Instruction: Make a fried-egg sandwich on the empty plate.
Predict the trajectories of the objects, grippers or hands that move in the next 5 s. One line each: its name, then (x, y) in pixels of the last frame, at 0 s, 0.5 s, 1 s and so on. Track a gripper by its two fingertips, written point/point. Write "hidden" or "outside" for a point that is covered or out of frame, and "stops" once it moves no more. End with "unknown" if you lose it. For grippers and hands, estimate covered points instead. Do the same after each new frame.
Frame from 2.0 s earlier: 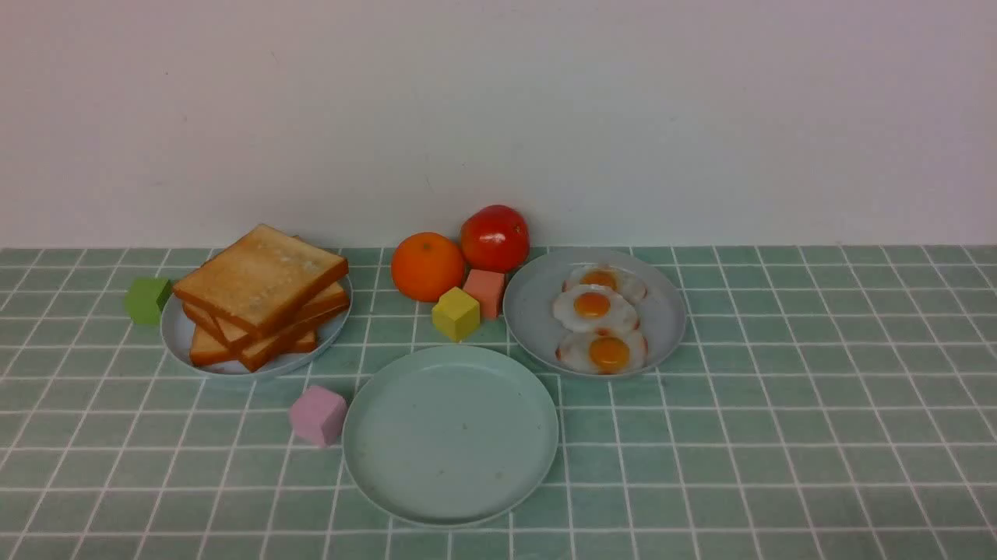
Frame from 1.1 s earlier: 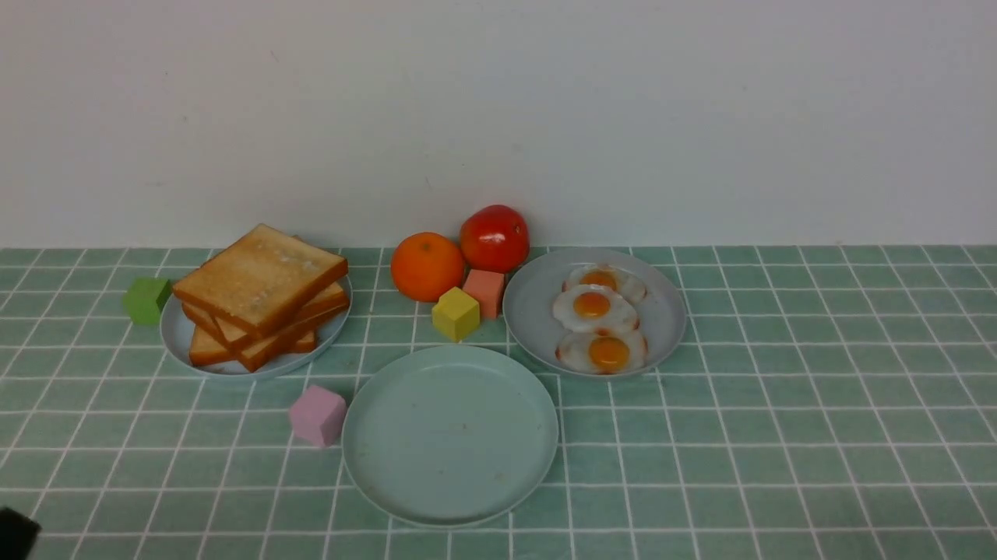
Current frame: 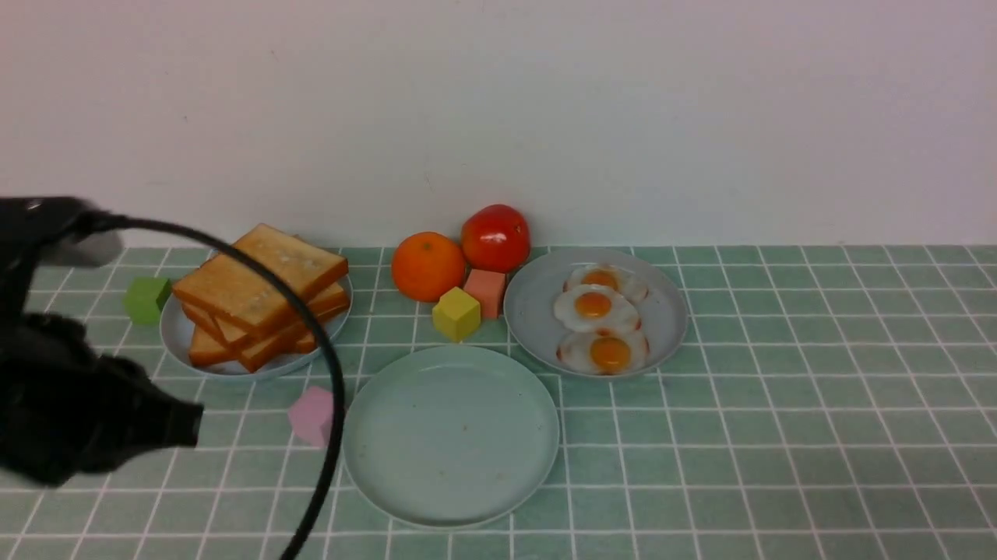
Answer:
toast slice: (260, 278) (260, 278) (260, 278) (258, 280) (305, 314) (433, 402) (443, 428) (447, 439) stops
robot's left gripper: (179, 425)/(179, 425) (261, 264)/(266, 266) (264, 285)/(308, 308) (274, 307)/(285, 314) (276, 247)/(288, 254) (441, 421)/(449, 431) (445, 434)/(474, 469) (426, 255)/(446, 264) (73, 385)/(73, 385) (45, 402)/(45, 402) (54, 411)/(54, 411)
robot's right gripper: outside outside outside outside outside (993, 437)/(995, 435) (987, 463)/outside (776, 381)/(823, 382) (632, 323)/(670, 330) (611, 295)/(643, 308) (610, 311)/(641, 325)

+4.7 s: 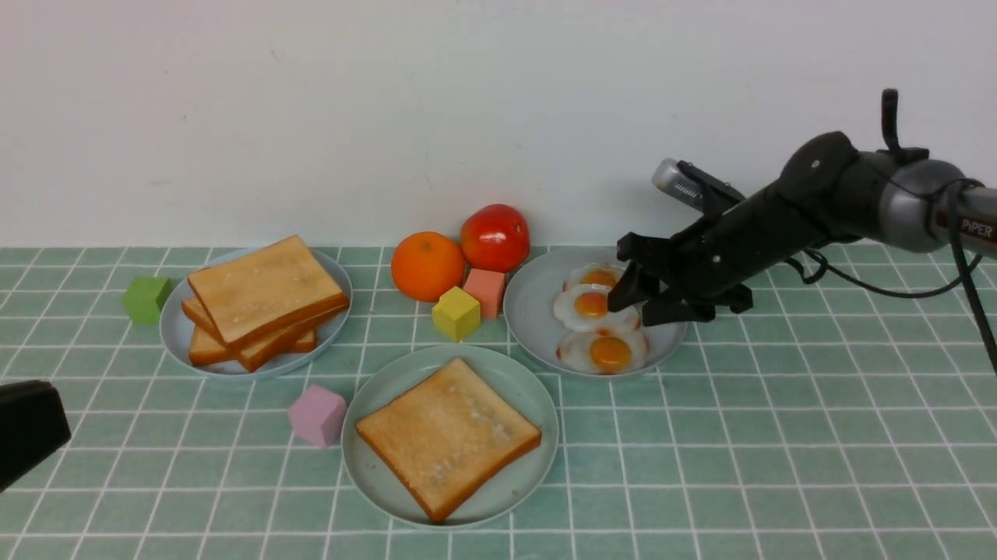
fried egg: (594, 308) (590, 308) (586, 308) (531, 342) (474, 376) (419, 407) (427, 418) stops
robot's left gripper: (52, 409)/(52, 409) (54, 411)/(54, 411) (58, 434)/(58, 434) (35, 455)/(35, 455) outside outside (14, 484)/(17, 485) (271, 421)/(271, 421) (257, 304)/(258, 304) (228, 300)/(254, 327) (219, 265)/(248, 293)
robot's right gripper: (611, 302)/(643, 315) (608, 307)/(639, 321) (610, 308)/(626, 316) (629, 229)/(633, 231) (480, 359)/(485, 360) (444, 378)/(449, 381) (478, 394)/(518, 404) (692, 316)/(692, 316) (929, 404)/(931, 403) outside (995, 425)/outside

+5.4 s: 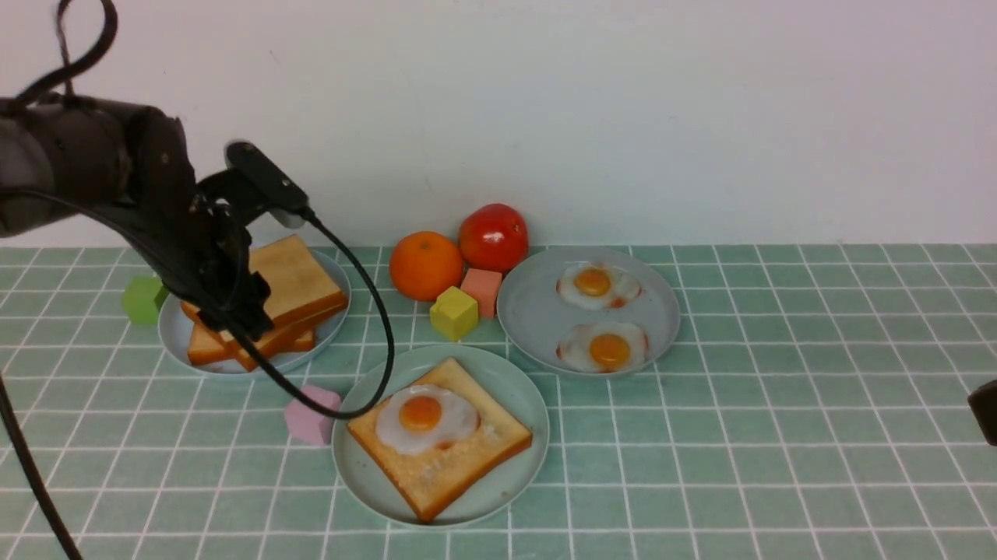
toast slice: (268, 291) (268, 291) (279, 258) (372, 320) (455, 407) (452, 415) stops
robot's left gripper: (227, 294)/(252, 323) (237, 321)/(257, 349) (238, 319)/(240, 320) (395, 398)/(397, 400) (437, 463)/(439, 465) (437, 465)/(444, 473) (435, 427)/(481, 473) (276, 406)/(276, 406) outside outside outside
robot's right gripper: (988, 414)/(994, 410) (987, 414)/(995, 409) (985, 416)/(992, 410) (984, 417)/(993, 410) (976, 429)/(986, 421) (977, 432)/(988, 423) (995, 427)/outside outside outside outside outside

